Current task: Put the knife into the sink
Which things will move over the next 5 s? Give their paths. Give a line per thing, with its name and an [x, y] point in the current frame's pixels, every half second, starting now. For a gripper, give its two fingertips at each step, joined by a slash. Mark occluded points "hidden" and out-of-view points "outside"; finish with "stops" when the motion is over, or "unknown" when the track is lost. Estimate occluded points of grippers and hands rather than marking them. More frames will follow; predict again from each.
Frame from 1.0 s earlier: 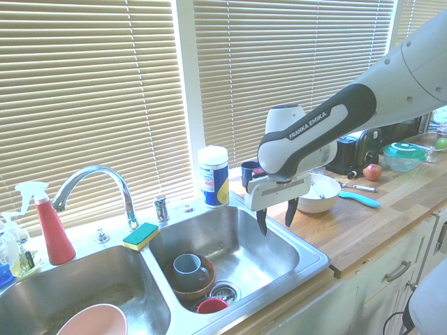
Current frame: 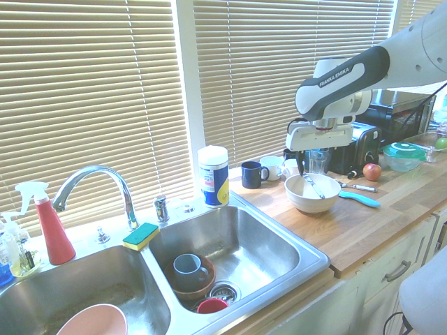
silver table knife: [314, 186] [314, 186] [314, 186] [314, 186] [312, 186] [310, 180] [271, 174] [242, 214] [234, 245] [231, 272] [230, 284]
Franka robot gripper: [302, 176]/[330, 172] [312, 189]/[337, 186] [307, 195]/[330, 193] [309, 196]/[325, 193] [312, 195]/[320, 193] [312, 189]/[319, 187] [272, 182]/[278, 181] [241, 223]/[248, 220] [233, 252]/[239, 250] [229, 277]/[236, 274] [228, 288]/[235, 285]

